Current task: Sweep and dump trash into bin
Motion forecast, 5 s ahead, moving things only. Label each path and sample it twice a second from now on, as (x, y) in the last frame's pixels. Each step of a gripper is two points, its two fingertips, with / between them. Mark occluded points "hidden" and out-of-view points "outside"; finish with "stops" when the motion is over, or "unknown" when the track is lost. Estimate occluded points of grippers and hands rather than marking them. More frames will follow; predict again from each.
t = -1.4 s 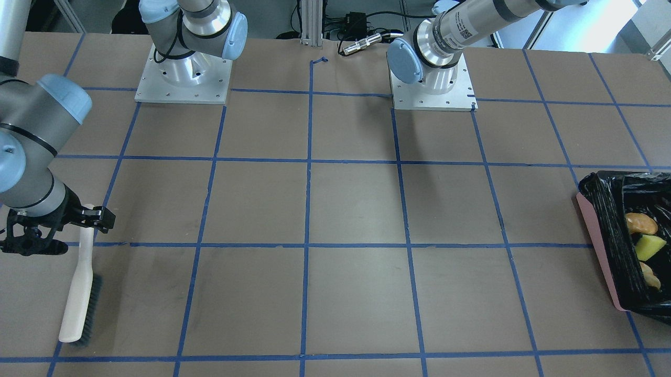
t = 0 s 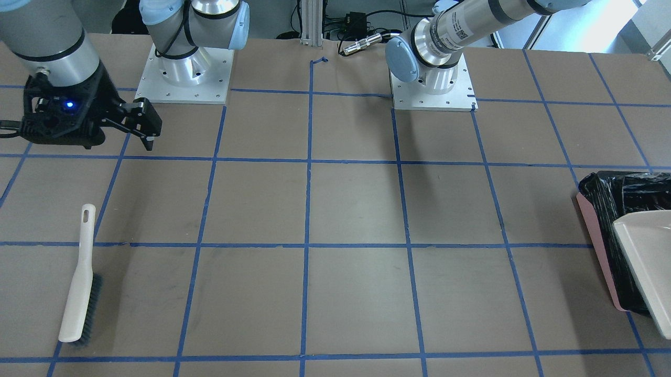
white plastic dustpan: (670, 270) (642, 285) (571, 283) (530, 289) (498, 298) (479, 301) (470, 299) (464, 297) stops
robot's left gripper: outside outside (665, 284)/(670, 301) (596, 286)/(600, 302) (573, 292)/(579, 308) (549, 287)/(553, 302) (537, 286)/(542, 302) (529, 283)/(533, 298) (526, 282)/(530, 296) (527, 277)/(533, 299) (538, 271)/(548, 306)
robot's right gripper: (148, 148)/(92, 146) (176, 141)/(122, 142) (184, 144)/(131, 145) (184, 145)/(131, 145) (185, 145)/(132, 145) (185, 146)/(132, 145) (189, 146)/(138, 143) (189, 146)/(137, 144) (194, 146)/(142, 143) stops

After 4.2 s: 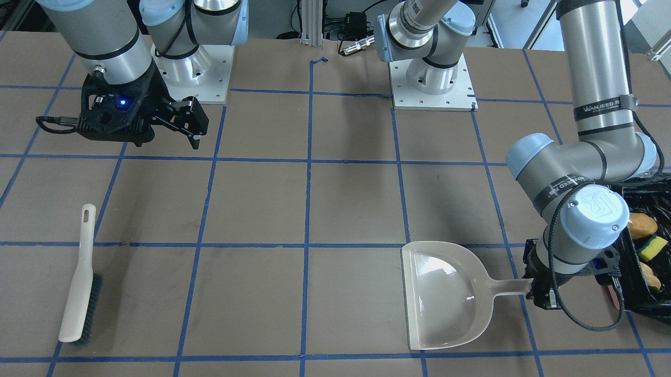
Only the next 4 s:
robot's left gripper: (526, 281)/(530, 296) (527, 274)/(534, 301) (548, 269)/(562, 310) (590, 271)/(611, 318) (624, 256)/(621, 300) (594, 228)/(573, 263) (563, 220)/(529, 244) (537, 197)/(489, 213) (505, 162)/(452, 166)

